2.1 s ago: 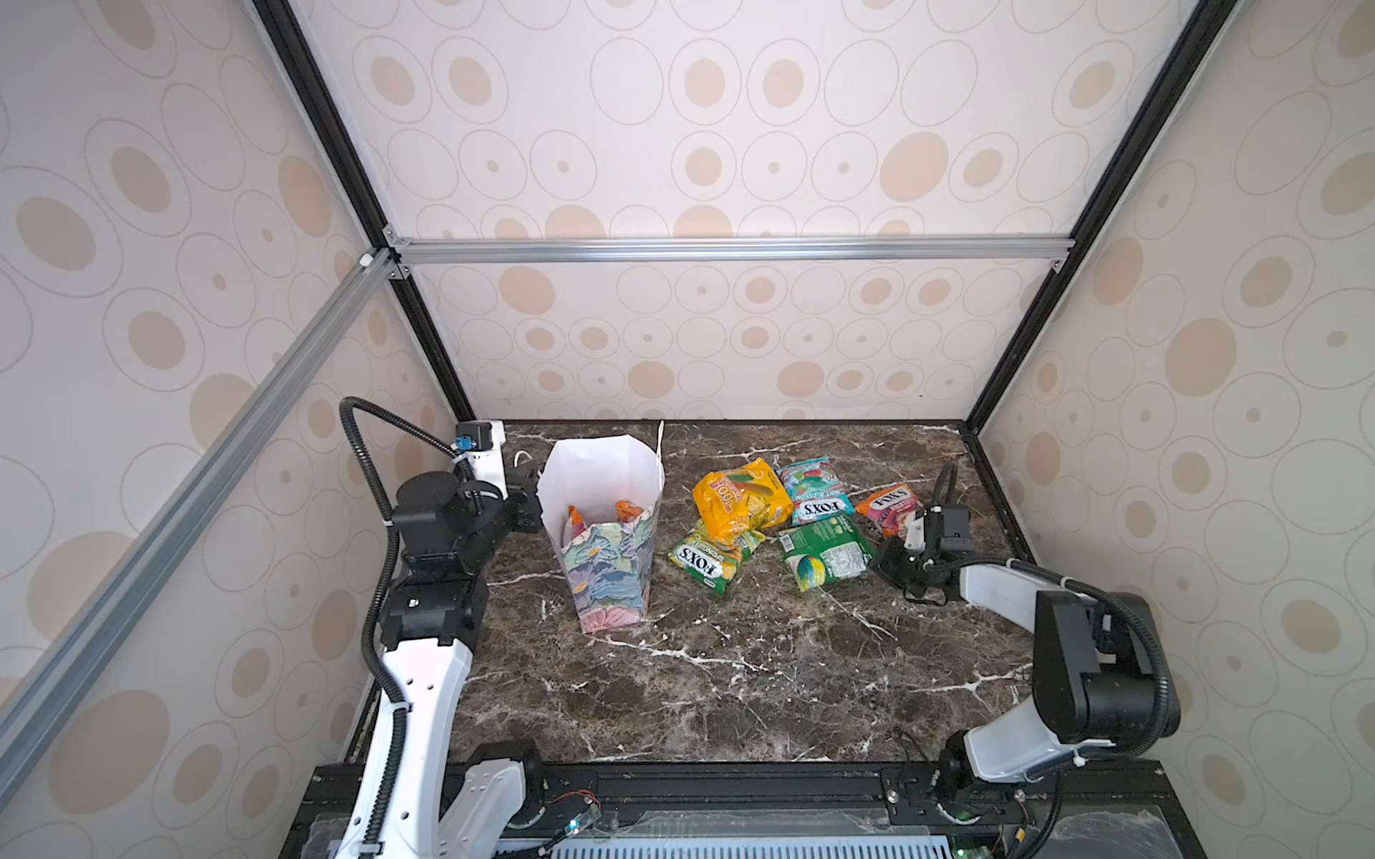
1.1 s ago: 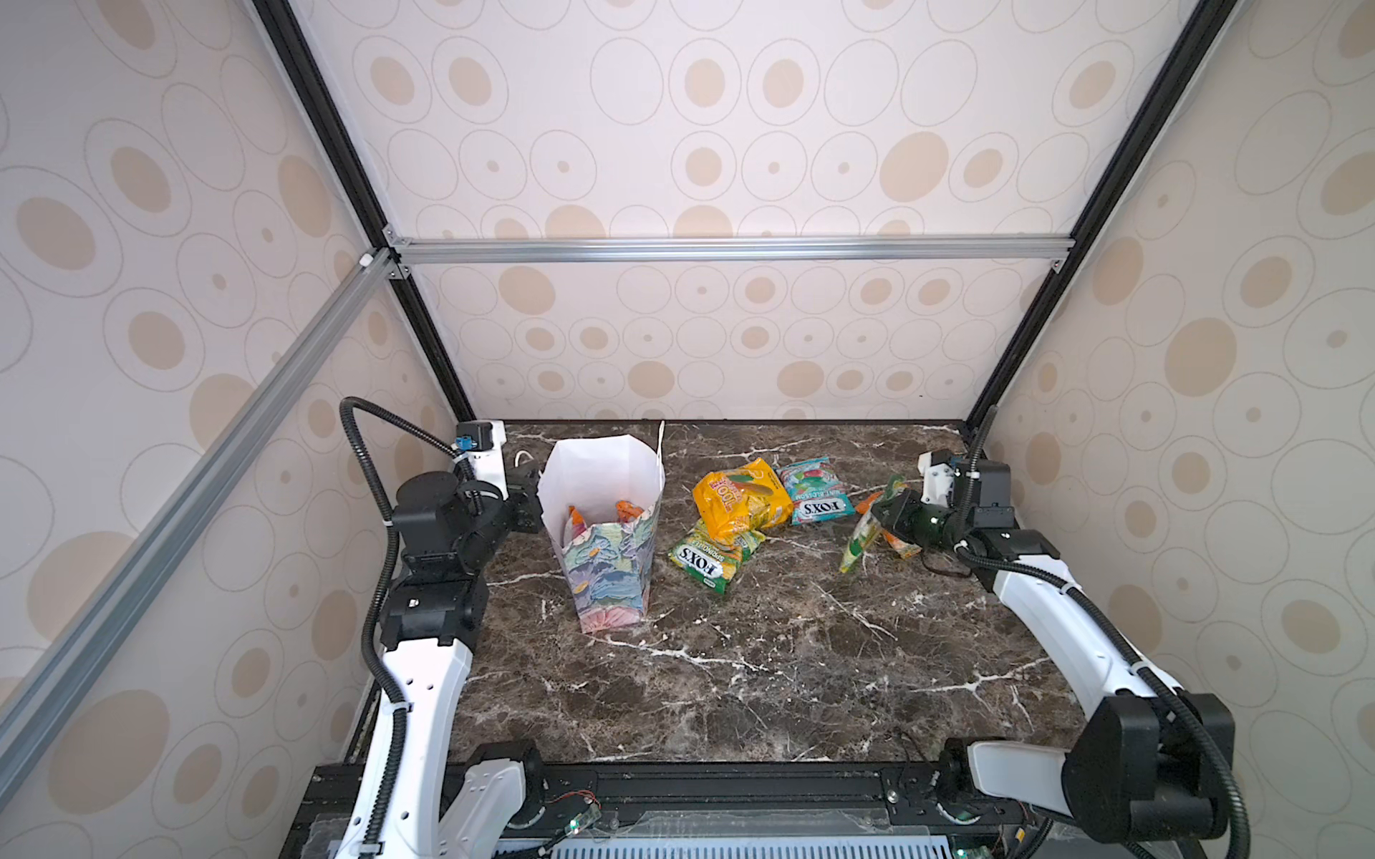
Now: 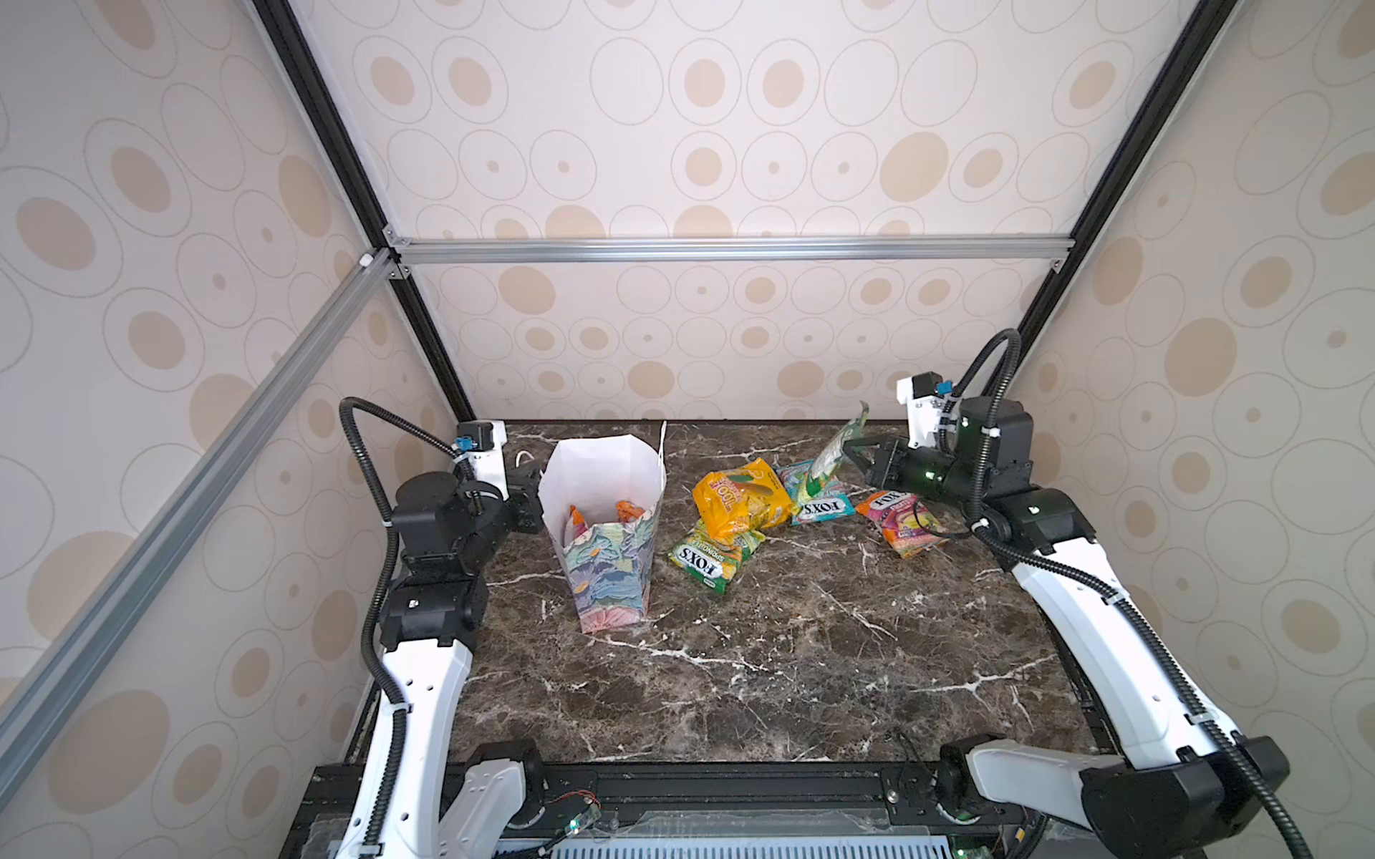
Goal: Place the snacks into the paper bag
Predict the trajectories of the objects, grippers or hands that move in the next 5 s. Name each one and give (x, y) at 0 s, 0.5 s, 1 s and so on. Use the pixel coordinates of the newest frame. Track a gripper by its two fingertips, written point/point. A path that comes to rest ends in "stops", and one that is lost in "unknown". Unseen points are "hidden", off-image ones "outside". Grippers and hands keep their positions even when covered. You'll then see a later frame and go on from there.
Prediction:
green and yellow snack packet: (831, 457) (789, 425) (747, 393) (707, 379) (671, 393) (634, 406) (608, 426) (597, 454) (588, 476) (581, 491) (582, 496)
right gripper: (842, 445)/(842, 451) (798, 405)/(798, 411) (753, 365)/(753, 372) (708, 346)/(708, 353) (664, 358)/(664, 365) (620, 371)/(620, 377) (591, 389)/(592, 396) (587, 417)/(589, 423) (578, 445)/(581, 452) (564, 473)/(566, 480) (566, 482)/(568, 489)

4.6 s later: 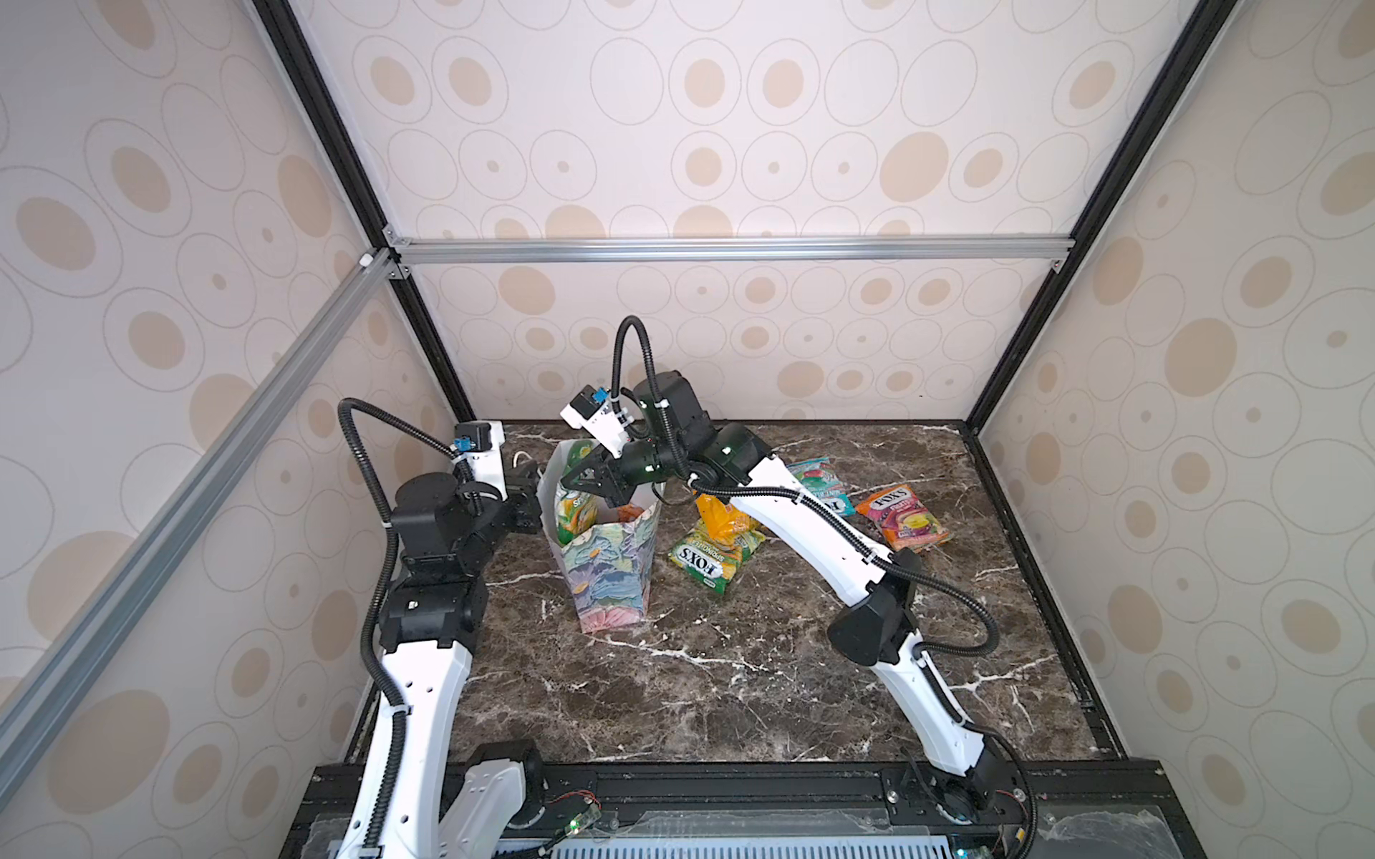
green and yellow snack packet: (580, 494) (582, 496) (606, 537) stops
right gripper: (561, 479)/(563, 485) (567, 483)/(569, 490) (574, 466)/(563, 487) (582, 452)/(570, 474) (680, 460)/(669, 477) (797, 484)/(785, 495) (788, 523)/(777, 535) (776, 537)/(765, 552) (761, 549)/(751, 568) (733, 562)/(722, 583) (722, 565)/(711, 586)

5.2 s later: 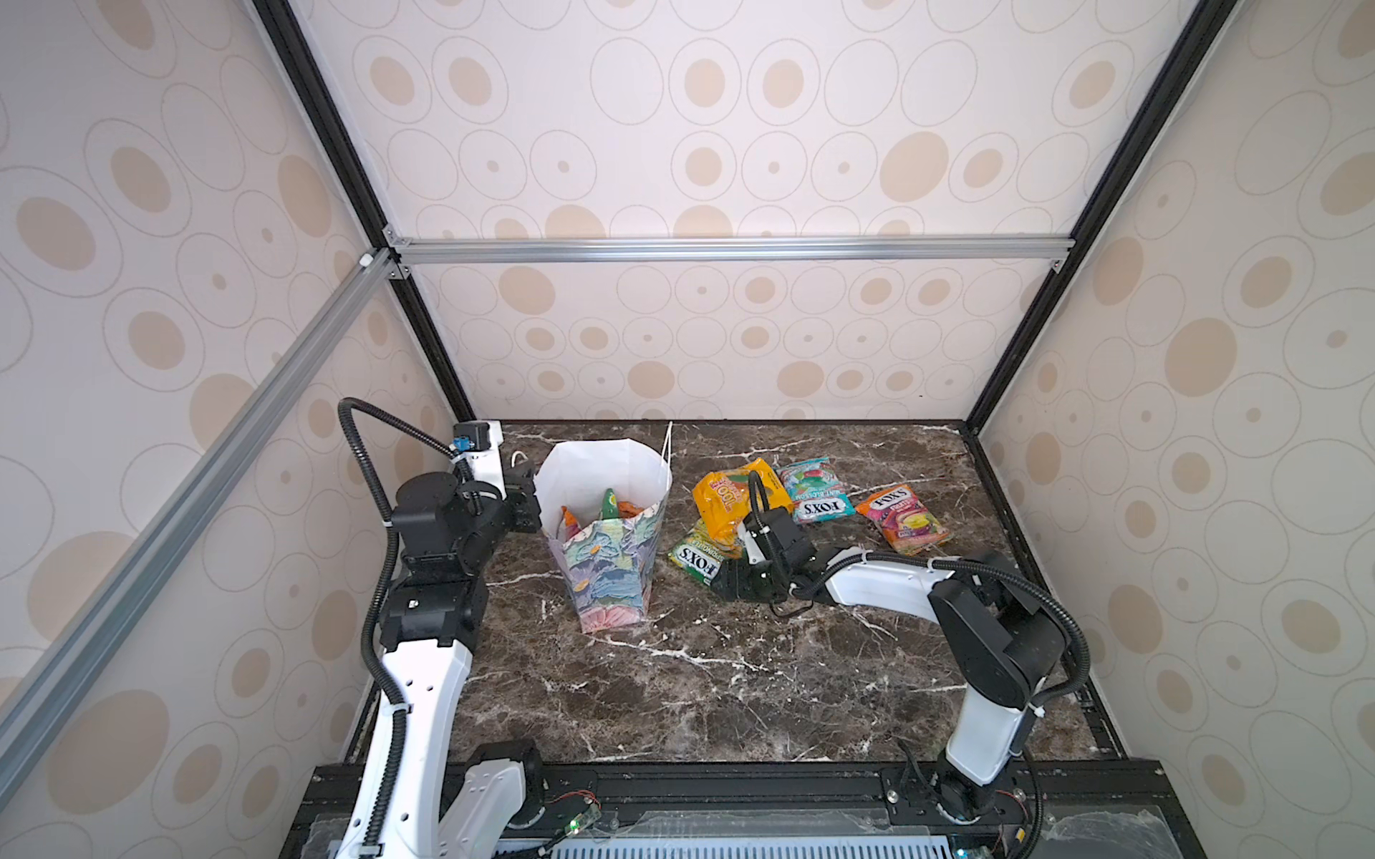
green Fox's candy packet: (715, 554) (712, 553) (709, 552) (709, 552) (711, 552) (718, 552) (725, 548) (730, 541) (735, 524) (740, 494) (736, 450)
right gripper: (720, 565)/(709, 586) (715, 564)/(705, 585) (711, 564)/(703, 583) (710, 570)/(706, 579) (713, 570)/(711, 577) (720, 560)/(718, 567) (725, 550)/(723, 556) (731, 539)/(729, 545) (738, 520)/(736, 527) (746, 489)/(744, 496) (743, 442)/(741, 448)

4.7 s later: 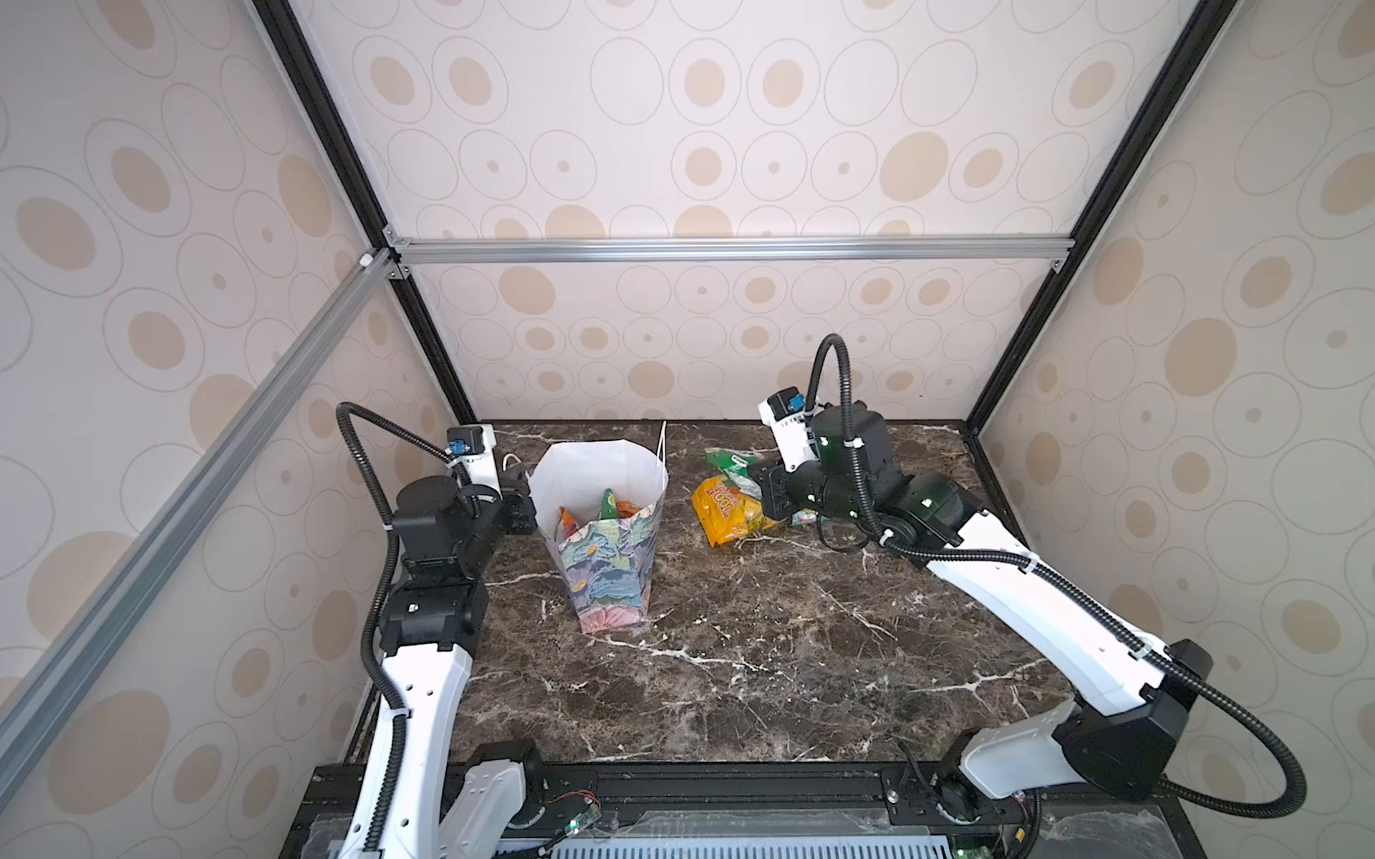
green Fox's candy packet: (741, 472) (732, 435) (710, 409) (639, 427) (604, 442) (595, 455) (593, 461) (590, 461) (590, 474) (598, 514) (599, 522)
right gripper: (750, 468)/(748, 475) (739, 424)/(737, 430) (716, 392)/(714, 398) (647, 408)/(645, 414) (610, 423)/(608, 429) (596, 437)/(594, 444) (591, 445)/(588, 452) (591, 446)/(589, 453) (590, 452)/(586, 462) (583, 455)/(570, 474) (618, 426)/(598, 451)

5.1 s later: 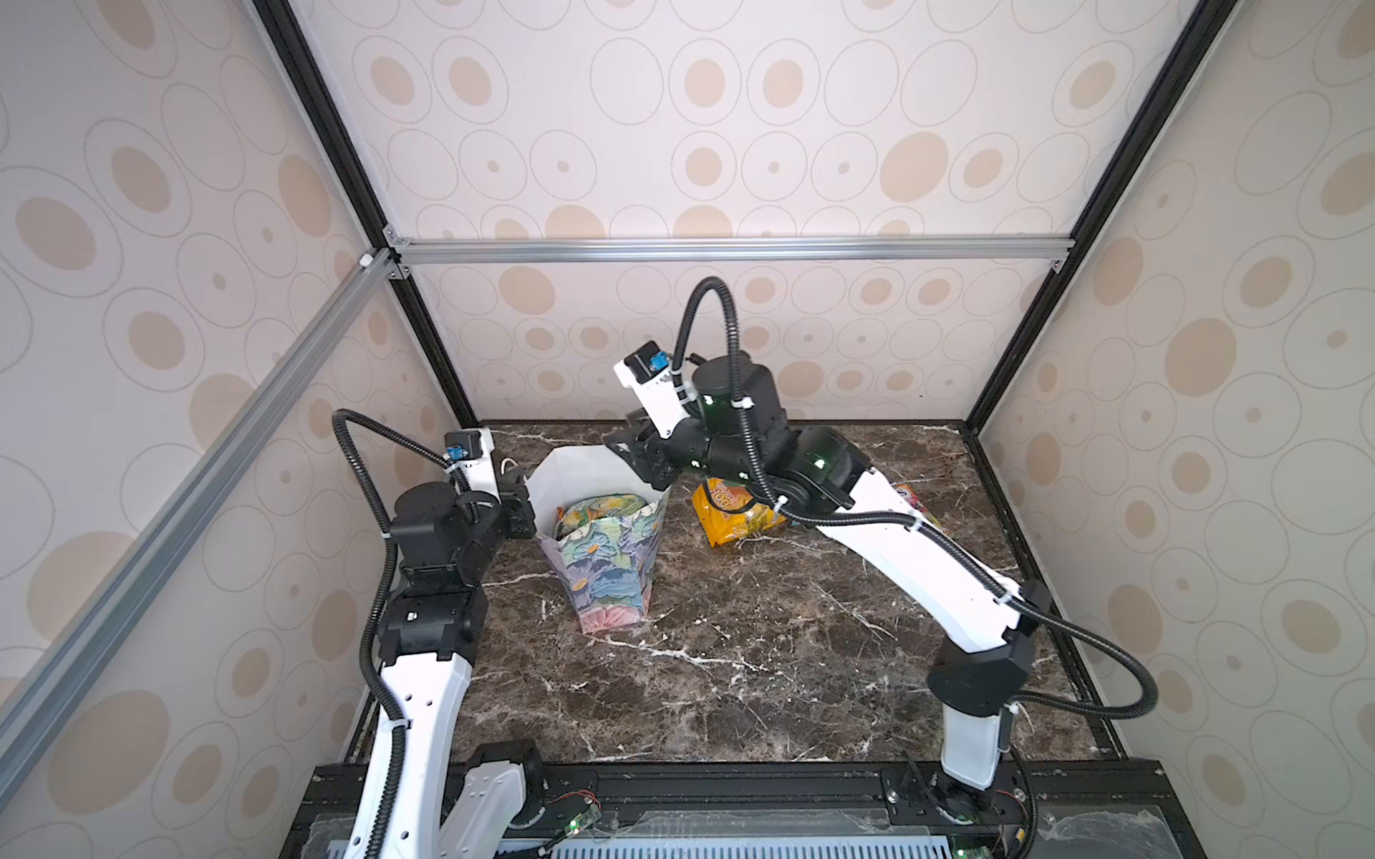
right gripper: (627, 419)/(606, 445) (664, 455)/(647, 470) (816, 511)/(804, 522) (846, 526)/(834, 541) (868, 515)/(855, 535) (909, 535)/(896, 554) (916, 536)/(904, 554) stops

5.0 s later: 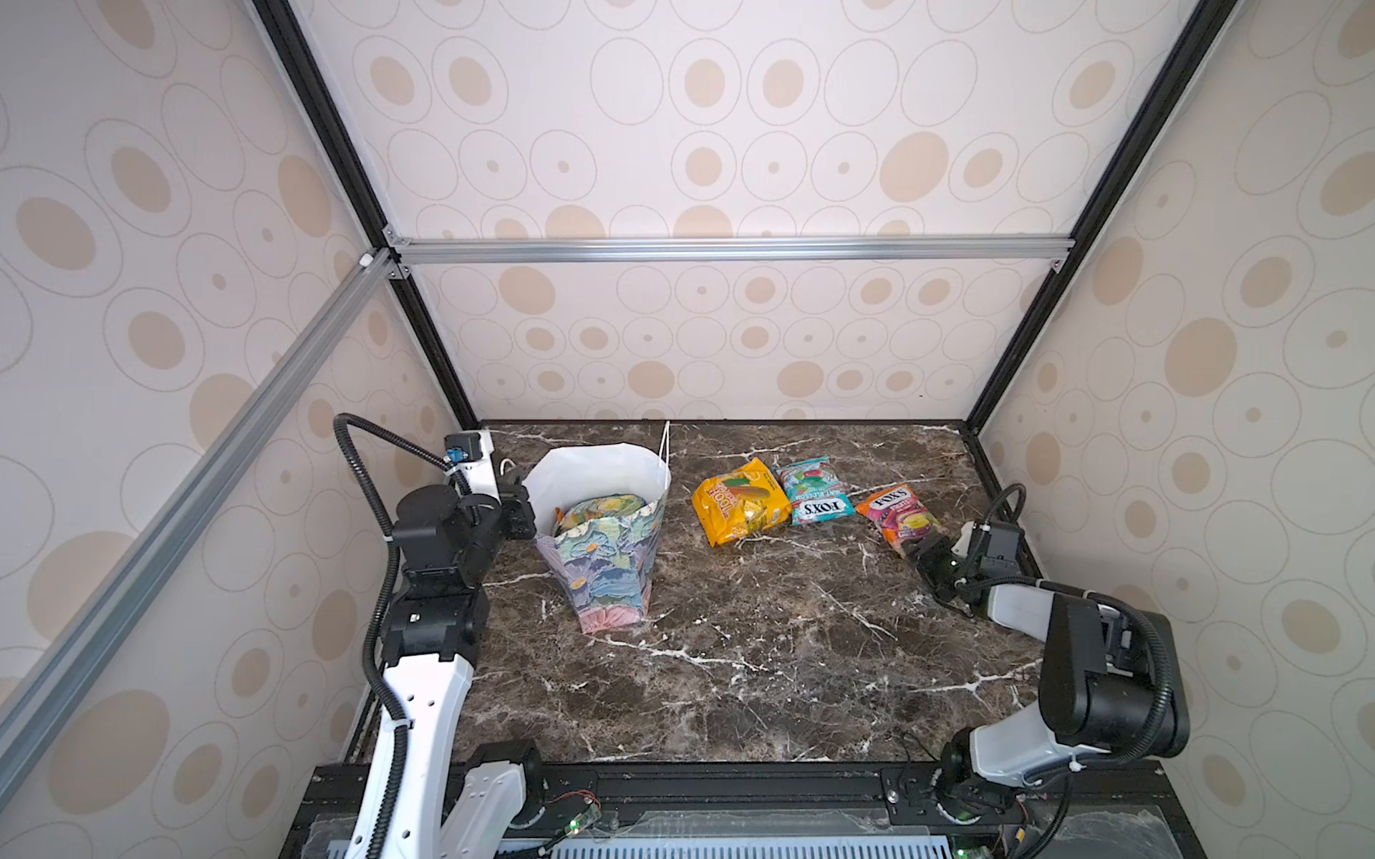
pink and orange snack packet: (902, 520) (902, 520) (903, 520) (909, 522) (922, 531) (923, 504) (886, 451) (858, 407) (818, 386) (747, 366) (675, 369)
right gripper: (922, 539)/(909, 556) (920, 540)/(909, 554) (915, 545)/(909, 553) (918, 539)/(913, 546) (925, 522)/(921, 528) (915, 483)/(913, 490) (894, 420)/(892, 427) (864, 373)/(864, 380) (818, 353)/(818, 360) (750, 331)/(750, 337) (681, 333)/(681, 339)

